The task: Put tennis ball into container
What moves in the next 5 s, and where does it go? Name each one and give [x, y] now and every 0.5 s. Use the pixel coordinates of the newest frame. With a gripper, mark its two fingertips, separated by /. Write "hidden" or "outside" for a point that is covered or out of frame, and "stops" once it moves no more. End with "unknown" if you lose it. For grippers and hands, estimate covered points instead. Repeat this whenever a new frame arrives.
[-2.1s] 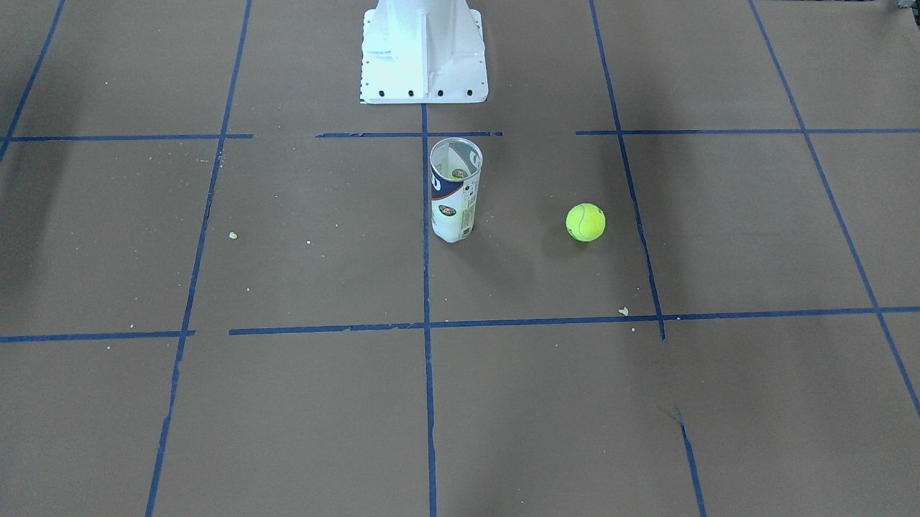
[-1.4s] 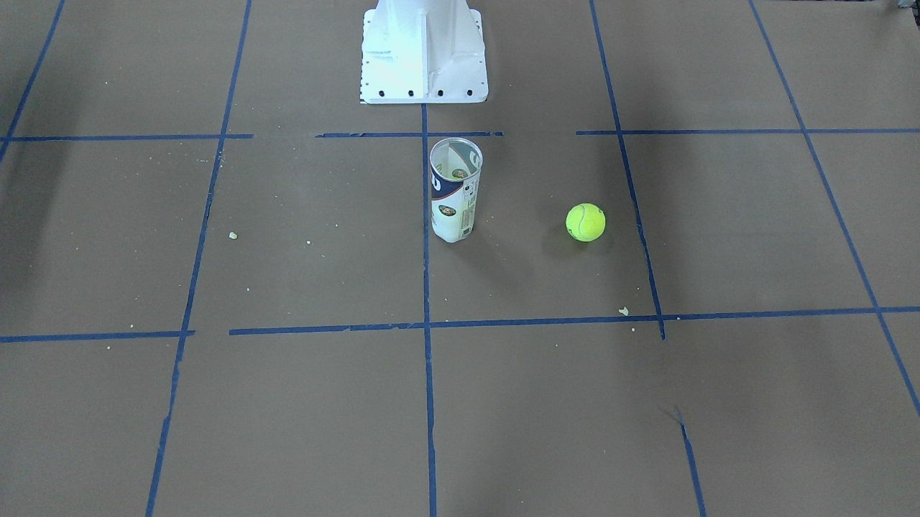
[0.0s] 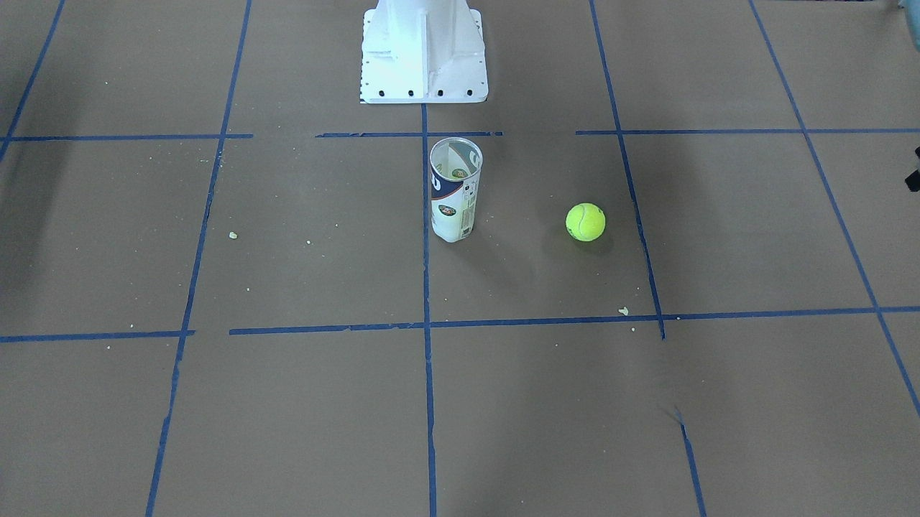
yellow tennis ball: [585, 221] [585, 221] [585, 221] [585, 221] [585, 221] [585, 221] [585, 221] [585, 221] [585, 220] [586, 204] [582, 164]
robot's left gripper: outside/[902, 190] [835, 215]/[780, 218] [707, 225]/[656, 232] [636, 220]/[589, 228] [618, 215]/[573, 223] [615, 221]/[570, 231] [609, 220]/[565, 229] [605, 221]/[565, 230] [597, 220]/[567, 225] [608, 189]/[576, 195] [589, 151]/[555, 159]

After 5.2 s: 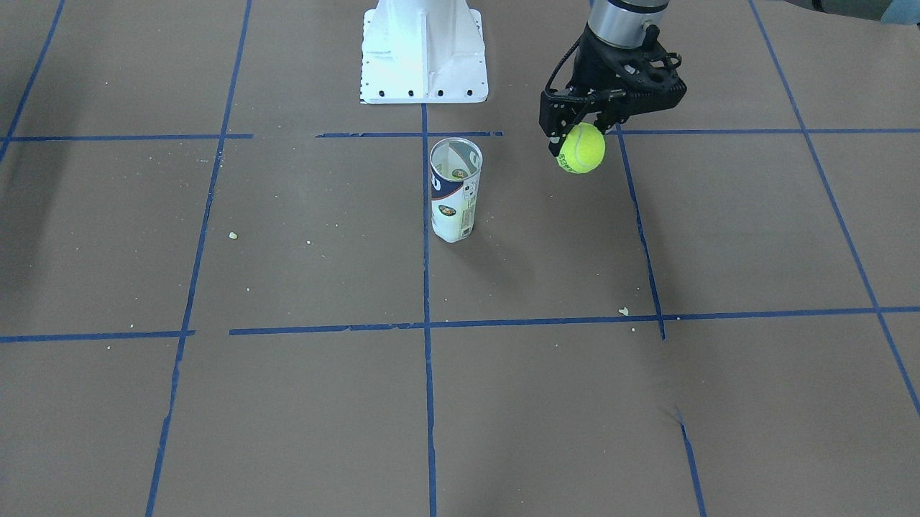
yellow tennis ball: [581, 148] [531, 146] [481, 143] [458, 150] [456, 164] stops
robot's left gripper: [571, 140]/[536, 149] [511, 141]/[475, 153] [472, 148]/[436, 161] [470, 145]/[434, 159] [482, 138]/[429, 158] [490, 134]/[435, 153] [580, 154]/[520, 162] [803, 200]/[732, 198] outside outside outside

